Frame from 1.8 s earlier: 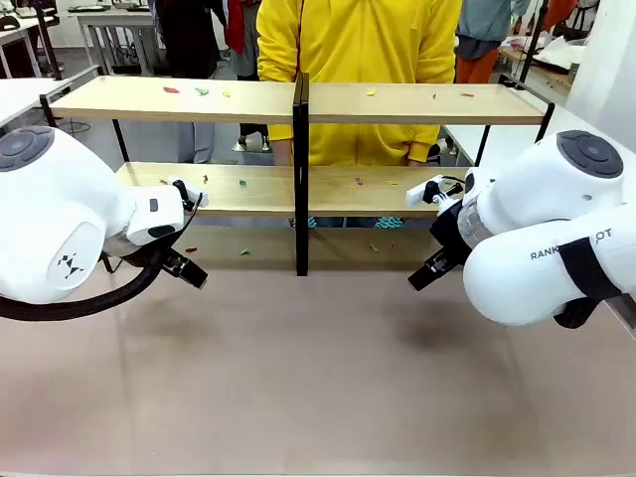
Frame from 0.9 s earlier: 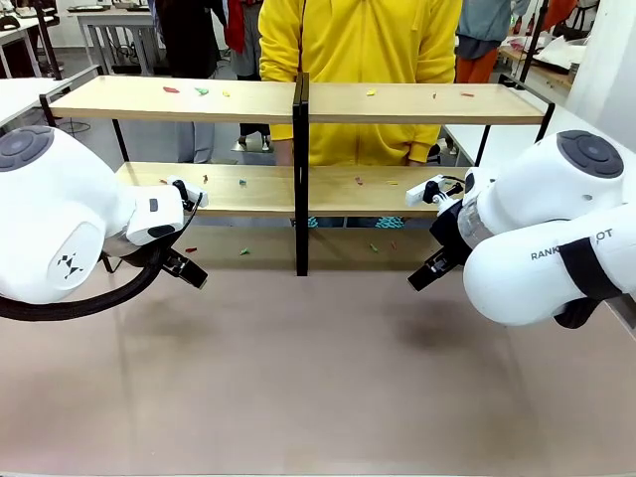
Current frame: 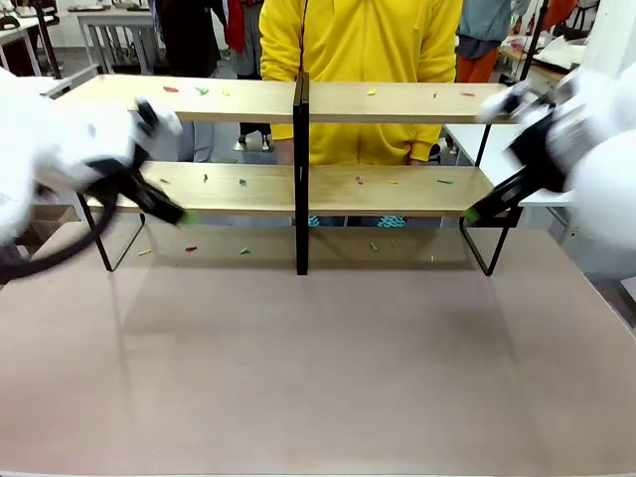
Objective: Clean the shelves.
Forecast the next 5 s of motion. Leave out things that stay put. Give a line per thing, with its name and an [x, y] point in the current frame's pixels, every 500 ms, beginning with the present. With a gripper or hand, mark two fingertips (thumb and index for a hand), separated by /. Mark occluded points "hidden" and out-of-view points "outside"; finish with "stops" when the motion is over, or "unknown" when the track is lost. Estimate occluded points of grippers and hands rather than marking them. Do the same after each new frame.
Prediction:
turquoise microfiber duster: [366, 221] [366, 220] [364, 215] [345, 143] [327, 72] [333, 30] [354, 7] [367, 0] [382, 0] [395, 6] [406, 11]
hand on the right: [402, 194]/[406, 208] [402, 193]/[406, 207] [401, 189]/[405, 203] [383, 126]/[379, 142] [365, 63]/[352, 81] [364, 25]/[348, 38] [374, 4]/[361, 6] [380, 0]/[369, 0] [388, 0]/[374, 4] [403, 10]/[379, 20] [417, 18]/[387, 31]
robot's left gripper: [191, 221]/[160, 194] [12, 141]/outside [25, 183]/[36, 152] [1, 191]/[16, 169] [28, 149]/[21, 124] [17, 117]/outside [23, 75]/outside [31, 58]/outside [34, 69]/outside stops
robot's right gripper: [508, 191]/[470, 214] [634, 117]/[590, 146] [607, 128]/[566, 158] [568, 128]/[531, 160] [566, 124]/[530, 158] [560, 132]/[525, 164] [555, 139]/[522, 171] [555, 143]/[522, 174] [551, 139]/[518, 169] [548, 130]/[514, 158] [565, 116]/[518, 127]

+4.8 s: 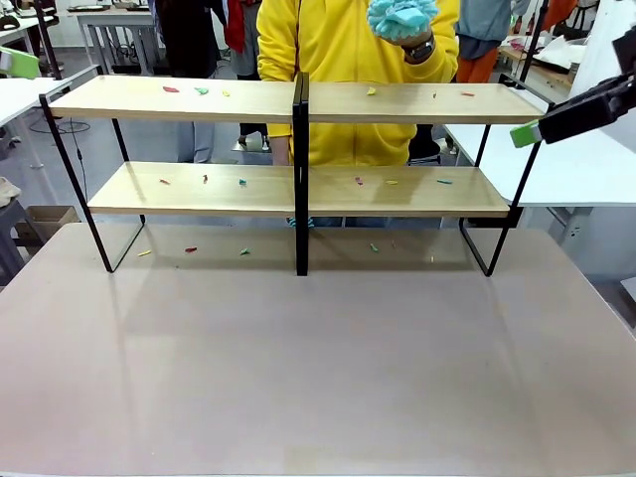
turquoise microfiber duster: [401, 10] [413, 12] [424, 13] [433, 15] [434, 15] [433, 15] [428, 14] [427, 14] [430, 13] [430, 9] [501, 10]
hand on the right: [413, 18]/[382, 32] [422, 19]/[394, 30] [430, 21]/[406, 28] [437, 22]/[417, 27] [438, 22]/[417, 27] [438, 22]/[417, 27] [436, 23]/[416, 28] [436, 23]/[415, 28] [437, 22]/[416, 27] [437, 20]/[416, 25] [425, 105]/[414, 114]
robot's right gripper: [554, 117]/[513, 135] [574, 119]/[523, 122] [586, 101]/[534, 105] [590, 98]/[537, 101] [560, 71]/[526, 37] [520, 54]/outside [435, 63]/[421, 5] [449, 32]/outside [432, 35]/[429, 23] [433, 34]/[431, 24] [435, 34]/[433, 26]

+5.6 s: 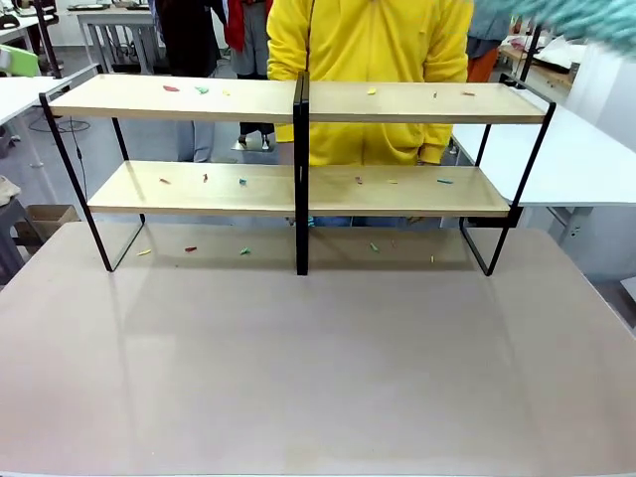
turquoise microfiber duster: [586, 12] hidden hidden hidden hidden hidden hidden [375, 299] [321, 289] [308, 279] [297, 266]
turquoise microfiber duster: [304, 219] hidden hidden hidden [370, 152] [330, 104] [290, 57] [257, 36] [221, 45] [169, 43] [133, 47]
red paper scrap: [171, 89] [171, 89] [171, 89] [171, 89] [171, 89] [171, 89] [171, 89] [171, 89] [165, 89] [138, 92] [100, 101]
green paper scrap: [202, 91] [202, 91] [202, 91] [202, 91] [202, 91] [202, 91] [202, 91] [202, 91] [187, 91] [144, 95] [105, 102]
hand on the left: [295, 189]/[288, 201] [289, 205]/[282, 215] [289, 212]/[281, 220] [313, 180]/[307, 191] [325, 145]/[320, 157] [293, 92]/[287, 104] [261, 39]/[254, 50] [240, 7]/[228, 17] [221, 6]/[202, 10] [178, 4]/[159, 1] [144, 2]/[124, 0]
hand on the right: [409, 207]/[411, 221] [393, 214]/[399, 224] [382, 214]/[391, 223] [395, 187]/[396, 197] [405, 167]/[400, 179] [405, 176]/[403, 188] [404, 185]/[406, 198] [403, 191]/[407, 204] [403, 191]/[407, 204] outside outside
robot's right gripper: outside outside outside outside outside [617, 334]/[620, 338] [516, 345]/[514, 350] [448, 344]/[444, 349] [364, 326]/[358, 329] [357, 318]/[352, 321] [338, 304]/[333, 306]

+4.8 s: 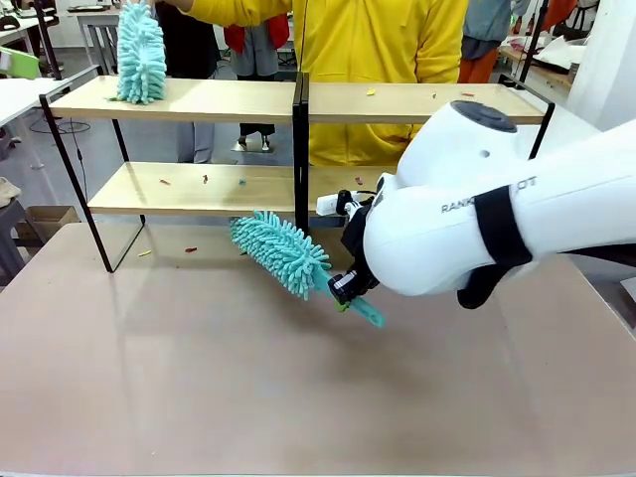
turquoise microfiber duster: [300, 266] [291, 264] [272, 262] [256, 262] [240, 262] [215, 263] [188, 266] [175, 274] [151, 306] [173, 264] [241, 267]
turquoise microfiber duster: [141, 45] [120, 50] [78, 22] hidden hidden hidden hidden hidden hidden [244, 101] [266, 128]
red paper scrap: [110, 98] [84, 105] [38, 233] hidden hidden hidden hidden hidden hidden hidden hidden
green paper scrap: [115, 99] [89, 106] [148, 279] [160, 313] [160, 313] [160, 313] [160, 313] [160, 313] hidden [154, 325] [154, 325]
long yellow paper scrap: [144, 252] [144, 252] [144, 252] [144, 252] [144, 252] [144, 252] [144, 252] hidden [119, 264] hidden [119, 264]
red paper scrap: [191, 249] [191, 249] [191, 249] [191, 249] [191, 249] [189, 250] hidden hidden hidden [87, 351] [87, 351]
green paper scrap: [244, 251] [244, 251] hidden hidden hidden hidden hidden hidden [198, 258] hidden hidden
hand on the left: [151, 2]/[131, 0] [134, 3]/[112, 0] [123, 10]/[110, 2] [167, 79]/[155, 76] [225, 162]/[213, 168] [259, 181]/[250, 193] outside outside outside [236, 62]/[227, 68] [262, 81]/[249, 86]
robot's right gripper: [343, 304]/[337, 306] [329, 299]/[324, 301] [306, 297]/[300, 299] [292, 302]/[286, 304] [269, 303]/[263, 304] [246, 299]/[240, 300] [214, 301]/[208, 303] [219, 302]/[214, 305] [234, 301]/[231, 306] [265, 274]/[264, 278] [334, 282]/[333, 285]

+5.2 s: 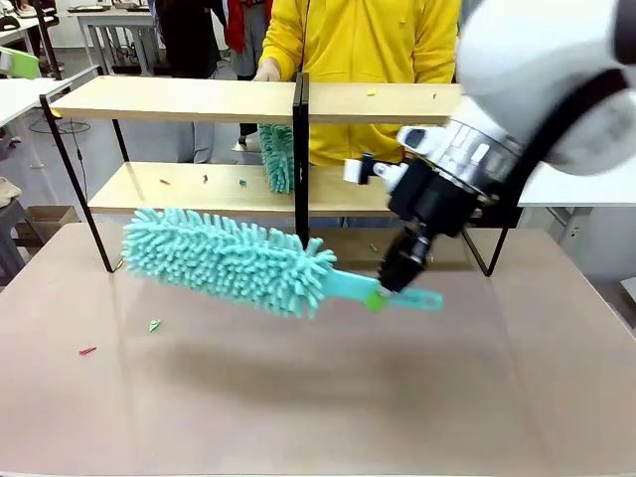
turquoise microfiber duster: [268, 268] [376, 172] [434, 96] [390, 167] [322, 303] [302, 301] [280, 280] [265, 266] [242, 259] [212, 263] [182, 265]
turquoise microfiber duster: [275, 139] [224, 137] [169, 139] [138, 139] [154, 142] [254, 184] [258, 207] hidden hidden hidden hidden
orange-red paper scrap: [165, 182] [164, 182] [163, 182] hidden [118, 249] [118, 249] [118, 249] [118, 249] [118, 249] [118, 249] hidden
dark red paper scrap: [206, 179] hidden hidden hidden [112, 261] [112, 261] [112, 261] [112, 261] [112, 261] [112, 261] hidden
teal paper scrap: [242, 183] hidden hidden hidden [111, 255] [111, 255] [111, 255] [111, 255] [111, 255] [111, 255] hidden
hand on the left: [272, 89]/[258, 93] [233, 88]/[218, 90] [192, 87]/[174, 87] [189, 88]/[170, 89] [224, 104]/[208, 107] [253, 159]/[241, 164] [257, 194]/[247, 202] [260, 207]/[251, 216] [271, 173]/[263, 182] [299, 113]/[292, 122] [331, 89]/[325, 98]
robot's right gripper: [371, 306]/[371, 309] [478, 237]/[478, 240] [517, 199]/[517, 202] [459, 255]/[458, 259] [411, 326]/[409, 330] [382, 332]/[380, 335] [340, 308]/[336, 311] [311, 293]/[306, 296] [285, 292]/[280, 294] [251, 294]/[246, 296] [224, 289]/[219, 291]

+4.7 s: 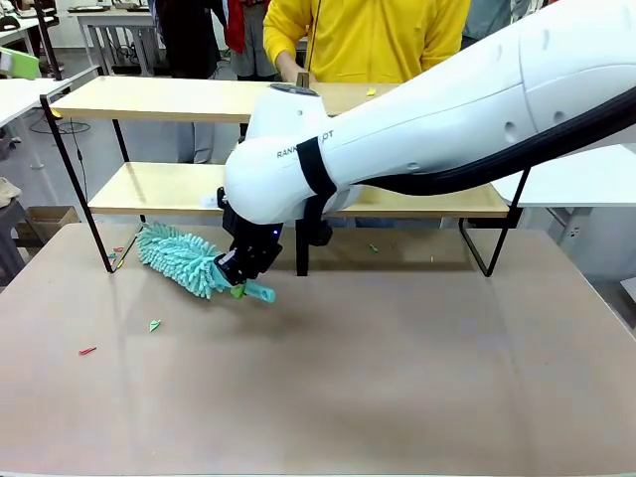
turquoise microfiber duster: [200, 264] [170, 265] [174, 268] [182, 290] [169, 311] [234, 250] [305, 227] [376, 204] [560, 64] [632, 16] [630, 25]
turquoise microfiber duster: hidden hidden [402, 144] [477, 154] [386, 137] hidden hidden hidden [373, 114] [345, 71] [321, 46]
dark red paper scrap: [112, 261] hidden hidden hidden [75, 378] stops
long yellow paper scrap: [119, 264] hidden hidden hidden [71, 410] stops
hand on the left: [310, 89]/[303, 97] [346, 89]/[340, 98] [388, 91]/[384, 101] outside outside [294, 179]/[286, 191] outside outside [302, 72]/[294, 81] [314, 51]/[303, 56] [343, 30]/[341, 44]
robot's right gripper: [242, 292]/[237, 294] [215, 289]/[210, 291] [223, 288]/[218, 291] [242, 300]/[237, 303] [273, 299]/[272, 302] [357, 275]/[358, 277] [479, 319]/[481, 323] [498, 274]/[502, 278] outside outside outside

